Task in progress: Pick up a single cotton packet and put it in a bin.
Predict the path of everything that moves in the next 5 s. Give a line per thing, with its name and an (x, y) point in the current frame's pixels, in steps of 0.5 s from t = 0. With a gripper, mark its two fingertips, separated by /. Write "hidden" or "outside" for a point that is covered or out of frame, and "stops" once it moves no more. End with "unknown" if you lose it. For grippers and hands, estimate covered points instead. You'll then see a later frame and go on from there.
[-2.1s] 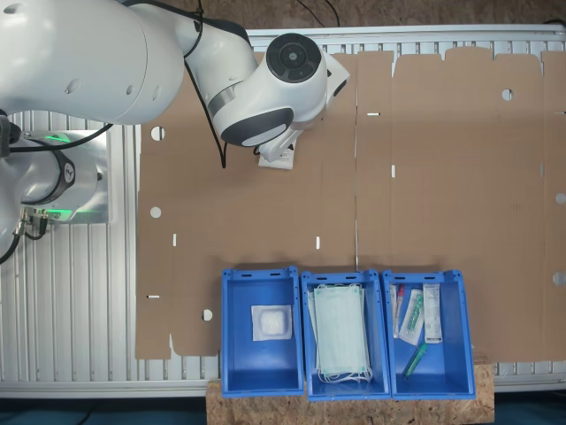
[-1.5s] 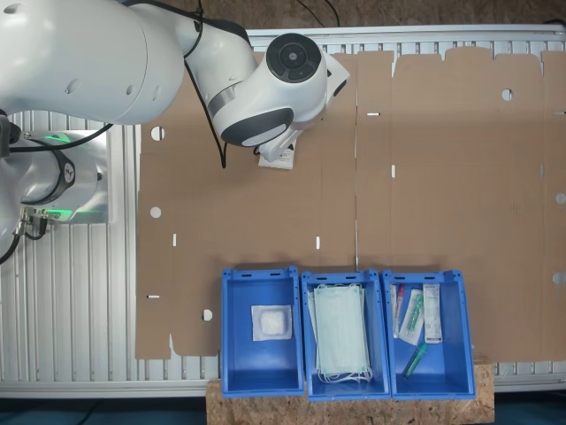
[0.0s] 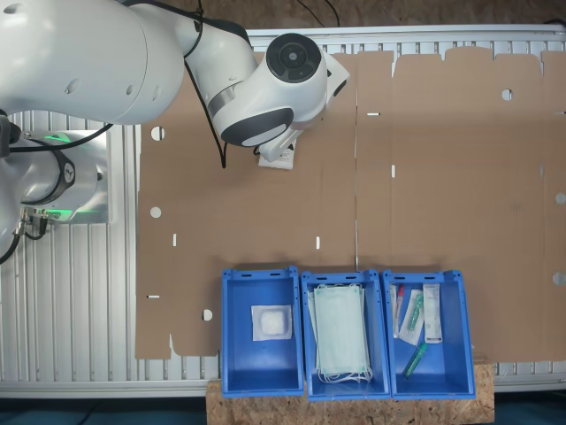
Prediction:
gripper: (320, 119)/(293, 147) (320, 119)/(293, 147) (320, 119)/(293, 147) (319, 119)/(292, 148) (306, 119)/(279, 148) (290, 120)/(268, 152) (283, 121)/(266, 155) (277, 124)/(266, 159) (281, 126)/(273, 163) (277, 133)/(272, 169) (279, 134)/(275, 169)

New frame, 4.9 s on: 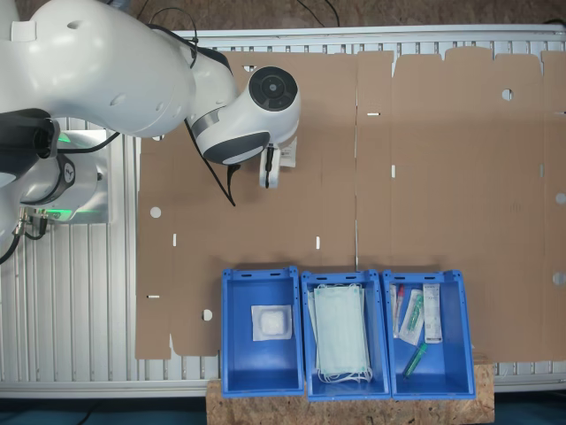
gripper: (278, 134)/(274, 169) (280, 134)/(276, 169) (281, 134)/(278, 169) (281, 134)/(278, 169) (281, 134)/(278, 169) (281, 134)/(278, 169) (281, 134)/(278, 169) (281, 136)/(278, 167) (279, 148)/(279, 156) stops

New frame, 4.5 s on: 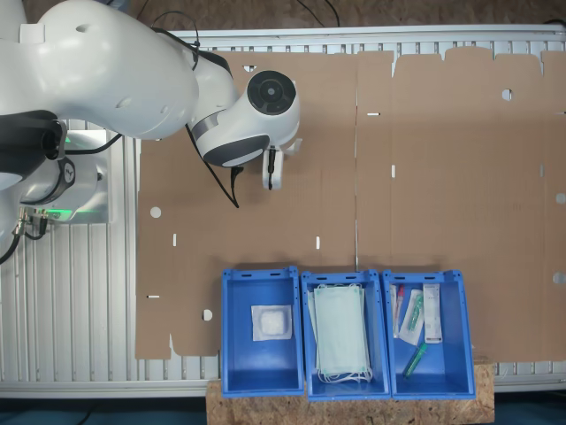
white cotton packet: (283, 147) (283, 147) (287, 144) (291, 141) (297, 162) (303, 183) (290, 238) hidden hidden hidden hidden
gripper: (279, 150)/(279, 154) (279, 150)/(279, 154) (279, 150)/(279, 154) (288, 144)/(288, 149) (302, 144)/(301, 150) (299, 186)/(297, 192) (285, 235)/(282, 240) (275, 283)/(271, 288) (269, 307)/(266, 312) (265, 309)/(261, 314) (264, 310)/(260, 314)

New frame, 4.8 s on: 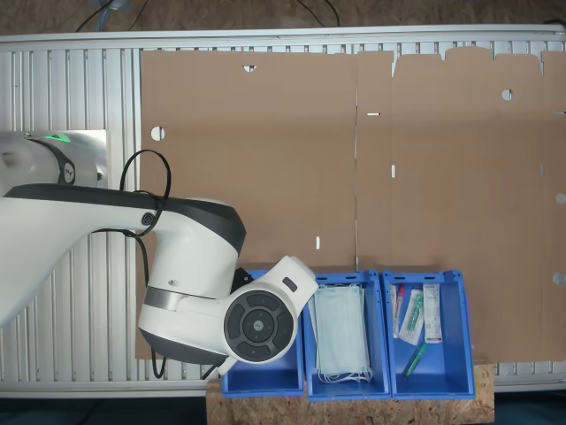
gripper: (264, 310)/(260, 314) (264, 310)/(260, 314) (264, 310)/(260, 314) (265, 309)/(259, 315) (276, 298)/(248, 327) stops

